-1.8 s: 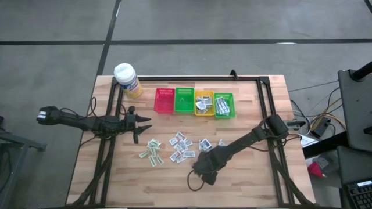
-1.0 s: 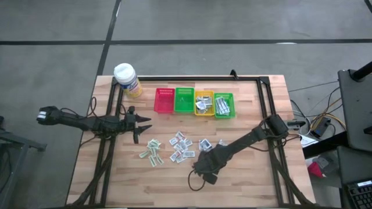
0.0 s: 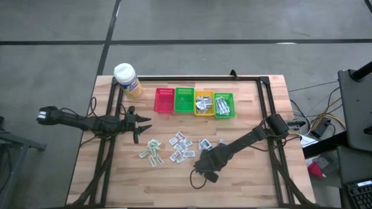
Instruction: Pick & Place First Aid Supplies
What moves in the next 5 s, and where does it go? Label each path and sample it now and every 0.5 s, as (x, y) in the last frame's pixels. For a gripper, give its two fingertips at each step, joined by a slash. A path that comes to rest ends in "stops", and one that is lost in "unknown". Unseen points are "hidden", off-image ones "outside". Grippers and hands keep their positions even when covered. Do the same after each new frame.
robot's right gripper: (217, 165)/(217, 165) (223, 173)/(223, 173) (224, 170)/(224, 170) (224, 171)/(226, 168) (220, 169)/(223, 164) (221, 169)/(223, 165) (223, 166)/(224, 166) (219, 159)/(219, 159) (199, 126)/(199, 126) (199, 92)/(199, 92) (200, 96)/(201, 96)

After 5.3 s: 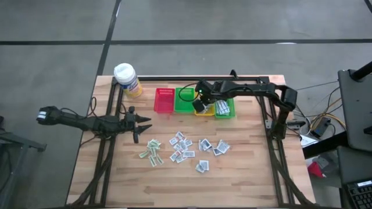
robot's right gripper: (202, 100)/(202, 100) (203, 102)/(203, 102) (202, 104)/(205, 101) (202, 109)/(205, 106) (205, 132)/(207, 128) (206, 154)/(206, 150) (204, 160)/(204, 156) (205, 165)/(206, 162) (206, 168)/(206, 164) stops

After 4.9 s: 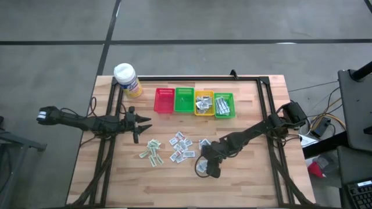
robot's right gripper: (207, 169)/(207, 165) (204, 167)/(204, 163) (203, 167)/(204, 162) (202, 170)/(203, 165) (197, 171)/(199, 166) (198, 169)/(200, 165) (200, 168)/(202, 164) (200, 169)/(202, 164) (202, 169)/(204, 166) (204, 167)/(204, 167) (207, 165)/(207, 165)

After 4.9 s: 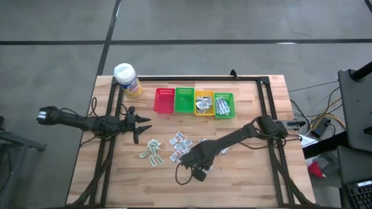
white square packet: (208, 166) hidden hidden hidden (205, 104) stops
robot's right gripper: (206, 166)/(206, 166) (202, 160)/(202, 160) (189, 133)/(189, 133) (190, 104)/(190, 104) (198, 90)/(198, 90) (199, 97)/(199, 97) (203, 101)/(203, 101) (203, 101)/(203, 101) (202, 101)/(203, 101) (202, 103)/(204, 100) (204, 100)/(206, 96)

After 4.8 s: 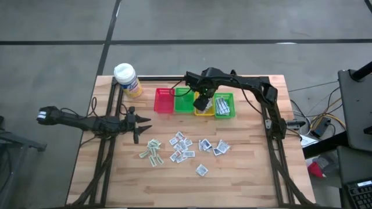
robot's right gripper: (205, 101)/(207, 97) (205, 105)/(206, 102) (205, 137)/(206, 133) (198, 168)/(200, 163) (197, 173)/(200, 168) (195, 175)/(198, 171) (196, 180)/(198, 176) (197, 181)/(199, 177) (197, 180)/(200, 177) (197, 181)/(199, 178) (195, 181)/(197, 179)

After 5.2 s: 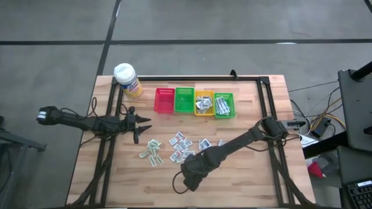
robot's right gripper: (196, 180)/(198, 178) (199, 177)/(201, 174) (200, 175)/(202, 173) (201, 176)/(203, 174) (207, 173)/(209, 171) (207, 173)/(210, 171) (207, 173)/(209, 171) (209, 172)/(209, 172) (205, 174)/(205, 174) (194, 164)/(194, 164) (180, 132)/(180, 132)

